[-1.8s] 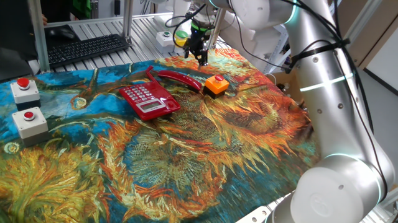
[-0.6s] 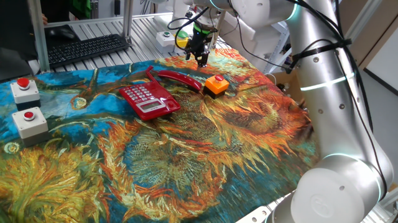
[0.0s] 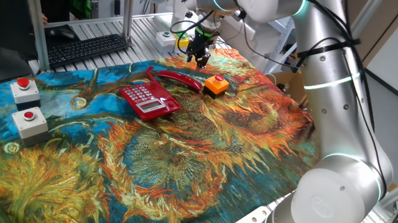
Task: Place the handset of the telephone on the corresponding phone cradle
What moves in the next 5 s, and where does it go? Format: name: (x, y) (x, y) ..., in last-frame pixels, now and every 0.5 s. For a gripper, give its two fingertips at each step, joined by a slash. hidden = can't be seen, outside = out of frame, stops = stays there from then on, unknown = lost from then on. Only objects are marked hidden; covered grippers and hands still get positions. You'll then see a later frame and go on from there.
gripper: (189, 61)/(196, 70) (189, 60)/(197, 70) (190, 59)/(197, 70) (191, 59)/(197, 69) (192, 60)/(197, 70) (196, 66)/(201, 77) (196, 69)/(199, 80) (193, 72)/(194, 84) (189, 73)/(188, 84) (185, 71)/(184, 82) (183, 72)/(182, 83)

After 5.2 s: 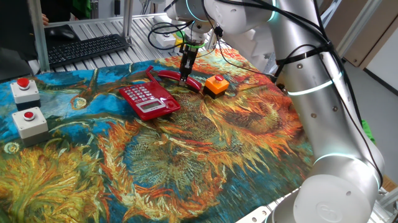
red telephone handset: (180, 79) (182, 75) (183, 72) (184, 69) (182, 67) (180, 66) (179, 67) (178, 68) (177, 69) stops
gripper: (183, 72)/(182, 83) (183, 74)/(182, 82) (183, 73)/(183, 80) (187, 65)/(188, 71) (185, 63)/(185, 69) (185, 63)/(182, 69) (184, 64)/(181, 70) (183, 65)/(179, 71) (182, 67)/(178, 72) (181, 68)/(176, 73) (180, 69)/(176, 74)

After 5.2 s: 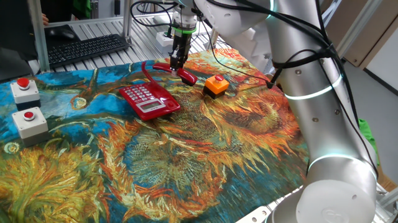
red telephone handset: (175, 71) (176, 71) (177, 73) (179, 75) (181, 78) stops
gripper: (180, 69)/(175, 74) (181, 69)/(177, 74) (183, 70)/(179, 76) (184, 72)/(180, 78) (185, 75)/(182, 81) (185, 75)/(182, 81) (185, 74)/(181, 82) (186, 71)/(182, 81) (186, 70)/(182, 80) (183, 67)/(183, 78) (179, 66)/(187, 77)

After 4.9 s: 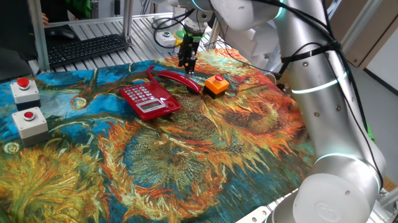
red telephone handset: (180, 79) (180, 79) (180, 79) (180, 79) (180, 79) (180, 79) (180, 77) (180, 76) (178, 75) (175, 76) (170, 82)
gripper: (180, 66)/(186, 77) (176, 66)/(190, 75) (174, 68)/(191, 73) (172, 73)/(189, 72) (172, 79)/(186, 73) (172, 84)/(185, 76) (175, 82)/(183, 78) (177, 80)/(185, 77) (174, 79)/(183, 76) (170, 80)/(179, 78) (165, 85)/(175, 83)

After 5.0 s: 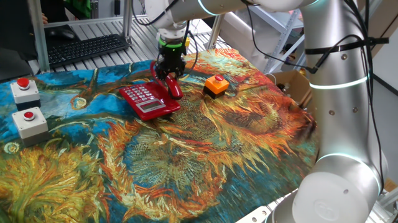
red telephone handset: (170, 82) (170, 84) (170, 84) (170, 84) (170, 85) (164, 87) (164, 89) (163, 90) stops
gripper: (164, 86)/(174, 84) (164, 87)/(174, 85) (164, 87)/(174, 85) (164, 87)/(174, 85) (161, 88)/(171, 87) (159, 90)/(169, 89) (159, 91)/(169, 89) (159, 93)/(168, 91) (159, 94)/(168, 91) (158, 94)/(169, 91) (155, 93)/(173, 88)

